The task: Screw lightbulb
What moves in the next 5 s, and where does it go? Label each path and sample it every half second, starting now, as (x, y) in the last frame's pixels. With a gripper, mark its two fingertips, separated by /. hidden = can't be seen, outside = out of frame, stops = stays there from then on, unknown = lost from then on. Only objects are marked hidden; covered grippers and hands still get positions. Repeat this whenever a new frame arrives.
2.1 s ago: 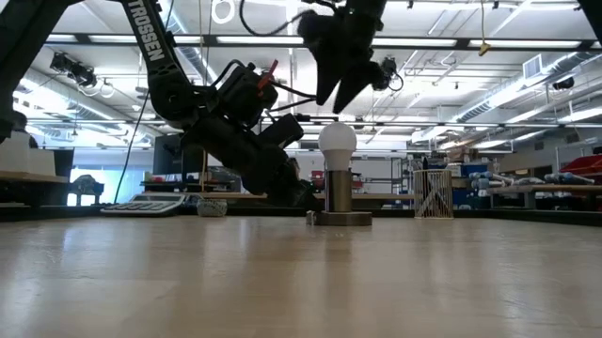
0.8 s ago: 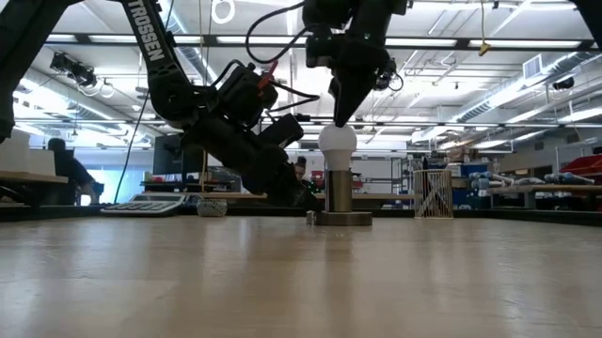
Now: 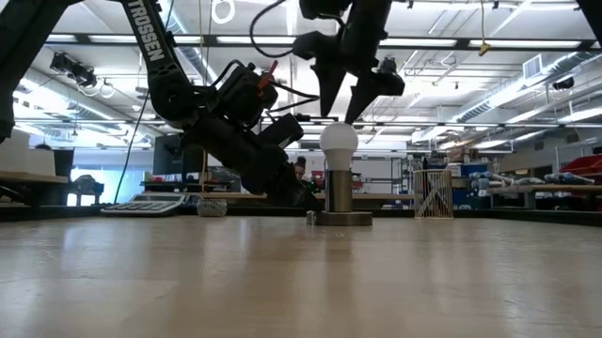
robot's right gripper: (323, 118)/(345, 126) (330, 128)/(348, 135) (345, 132)/(337, 133) (320, 99)/(338, 108) (332, 126)/(355, 132) (340, 129)/(342, 131) (340, 120)/(339, 120) (323, 111)/(345, 119) (323, 129)/(342, 134) (331, 129)/(327, 130) (316, 94)/(333, 102)

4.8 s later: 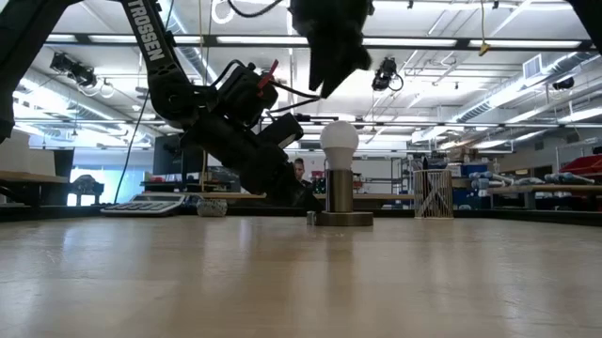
robot's right gripper: (313, 91)/(323, 98) (327, 118)/(347, 122) (327, 129)/(351, 133) (346, 133)/(344, 137) (327, 101)/(336, 108) (325, 131)/(349, 136) (348, 137)/(341, 139) (354, 129)/(338, 128) (338, 115)/(349, 120) (322, 131)/(347, 136) (336, 134)/(336, 138)

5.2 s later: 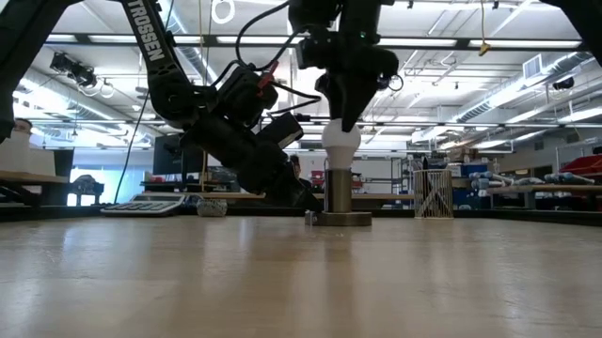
white light bulb: (340, 146) (338, 145) (338, 145) (338, 145) (336, 137) (335, 139) (334, 141) (347, 143) (356, 144) stops
metal lamp socket with round base: (339, 201) (340, 201) (340, 201) (340, 201) (342, 195) (342, 197) (341, 200) (350, 201) (357, 202) stops
robot's left gripper: (320, 210)/(320, 210) (320, 210)/(320, 210) (320, 210)/(320, 210) (320, 210)/(320, 210) (320, 210)/(320, 210) (320, 210)/(320, 210) (326, 202)/(326, 202) (334, 207)/(334, 207) (340, 212)/(340, 212) stops
robot's right gripper: (347, 137)/(337, 138) (341, 110)/(343, 115) (335, 127)/(341, 128) (338, 147)/(339, 147) (338, 141)/(338, 141) (334, 141)/(336, 141) (332, 145)/(334, 145) (346, 148)/(331, 145) (331, 116)/(338, 120) (340, 130)/(365, 134) (361, 137)/(350, 138)

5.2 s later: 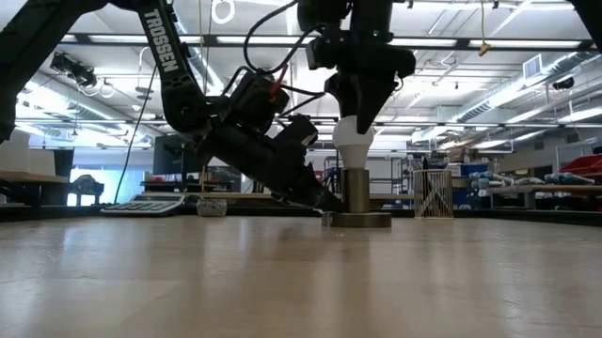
white light bulb: (354, 144) (354, 143) (357, 143) (360, 143) (344, 156) (316, 187) (304, 203) stops
robot's right gripper: (361, 136)/(346, 137) (334, 103)/(352, 110) (340, 127)/(366, 131) (365, 133)/(355, 134) (351, 111)/(339, 112) (344, 111)/(351, 115) (379, 150)/(379, 149) (383, 161)/(382, 161) (381, 177)/(381, 177) (405, 147)/(405, 147) (441, 106)/(440, 107)

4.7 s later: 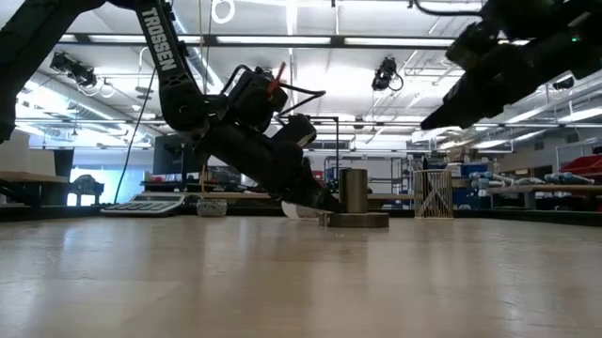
robot's left gripper: (340, 206)/(340, 206) (340, 206)/(340, 206) (341, 204)/(341, 204) (342, 202)/(342, 201) (343, 201)/(343, 200) (345, 197)/(345, 197) (345, 197)/(345, 197) (345, 197)/(345, 197) (346, 195)/(346, 195) (336, 164)/(336, 164) (309, 125)/(309, 125)
robot's right gripper: (419, 128)/(419, 128) (451, 98)/(451, 98) (461, 92)/(461, 92) (460, 94)/(459, 94) (460, 93)/(459, 93) (472, 76)/(471, 76) (469, 90)/(469, 90) (463, 104)/(463, 104) (462, 121)/(461, 122) stops

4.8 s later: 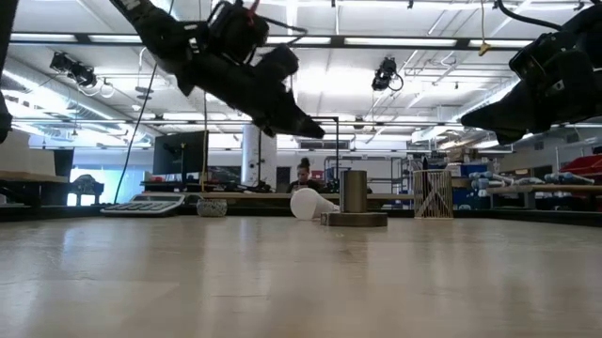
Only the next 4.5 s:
robot's left gripper: (325, 135)/(325, 135) (288, 106)/(288, 106) (252, 72)/(252, 72) (225, 38)/(225, 38) (197, 19)/(197, 19) (174, 14)/(174, 14) (160, 41)/(160, 41) (151, 55)/(151, 55) (154, 51)/(154, 51) (167, 80)/(167, 80)

